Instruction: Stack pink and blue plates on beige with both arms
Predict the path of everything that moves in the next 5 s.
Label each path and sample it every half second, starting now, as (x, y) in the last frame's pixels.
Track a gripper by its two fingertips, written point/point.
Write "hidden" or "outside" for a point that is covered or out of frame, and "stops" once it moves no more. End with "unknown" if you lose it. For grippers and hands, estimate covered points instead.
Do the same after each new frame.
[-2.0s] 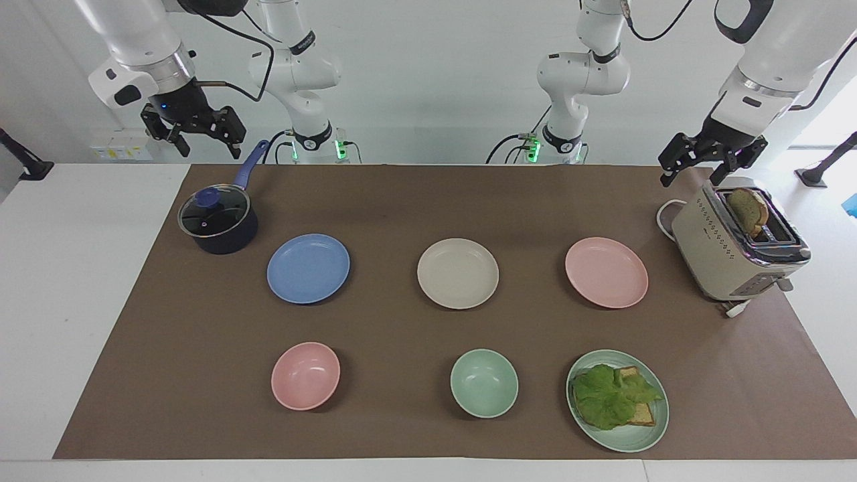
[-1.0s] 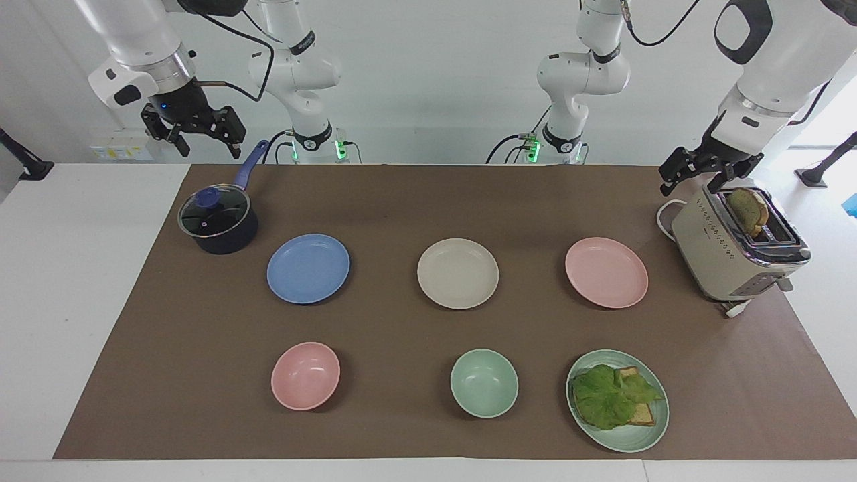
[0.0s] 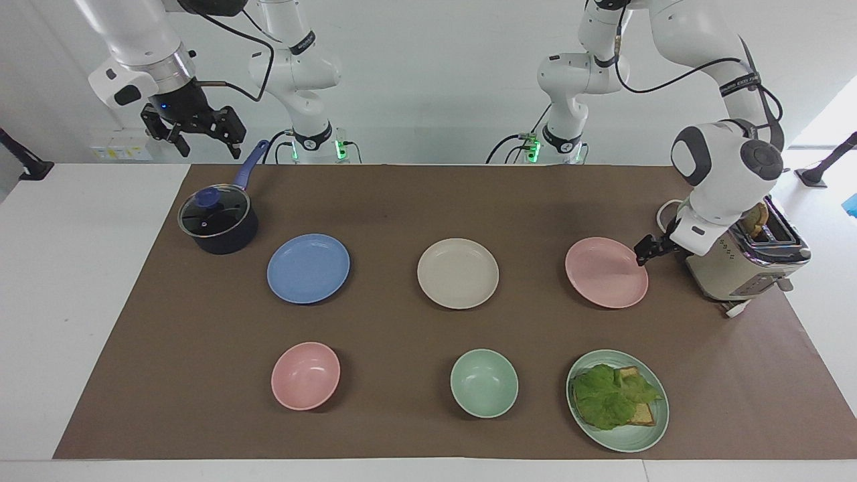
pink plate: (607, 272) (607, 272) (606, 271) (604, 266) (593, 253) (551, 254) (495, 256) (458, 255) (454, 260) (457, 268) (458, 272)
robot's left gripper: (642, 262)/(678, 259) (634, 271)/(667, 267) (636, 270)/(653, 268) (639, 261)/(642, 261) (635, 243)/(637, 243) (587, 243)/(589, 243) (534, 245)/(536, 245) (494, 244)/(496, 244) (490, 249)/(492, 249) (484, 250)/(497, 248) (486, 253)/(517, 248)

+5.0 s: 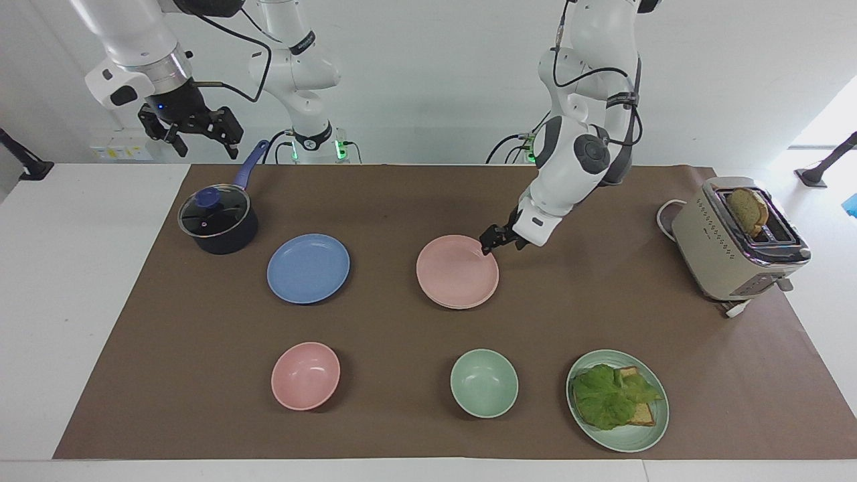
blue plate: (308, 268) (308, 268) (308, 268) (308, 268) (308, 268) (307, 268) (305, 264) (304, 253) (372, 248) (429, 257) (456, 263)
robot's left gripper: (486, 253)/(516, 248) (548, 252)/(583, 248) (628, 240)/(667, 236) (665, 226)/(708, 223) (671, 198)/(717, 196) (666, 186)/(710, 185) stops
robot's right gripper: (186, 153)/(233, 155) (193, 164)/(239, 166) (209, 224)/(252, 225) (234, 263)/(273, 261) (243, 269)/(279, 265) (255, 272)/(276, 270) (265, 265)/(268, 265) (255, 253)/(257, 253) (328, 246)/(330, 246) (390, 251)/(392, 251) (419, 257)/(421, 257)

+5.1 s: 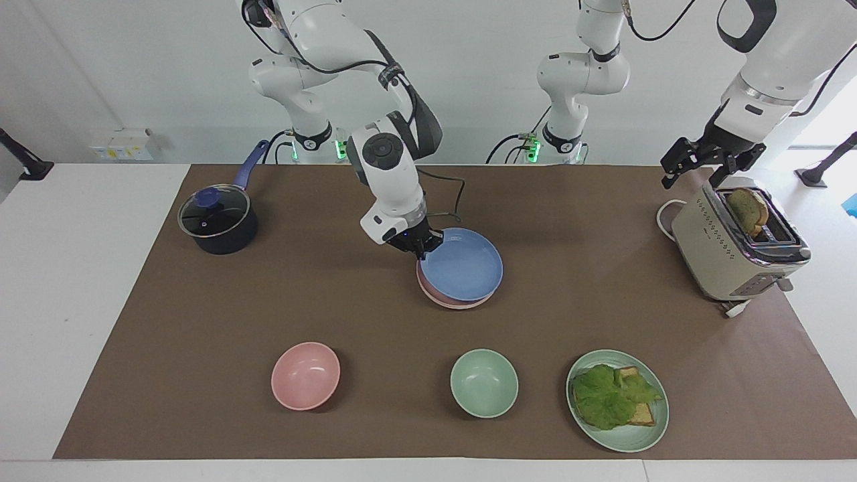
robot's right gripper: (420, 257)/(422, 257) (417, 259)/(418, 259) (413, 261)/(421, 261) (393, 259)/(428, 259) (340, 255)/(381, 258) (286, 227)/(330, 231) (231, 186)/(276, 192) (195, 151)/(239, 159) stops

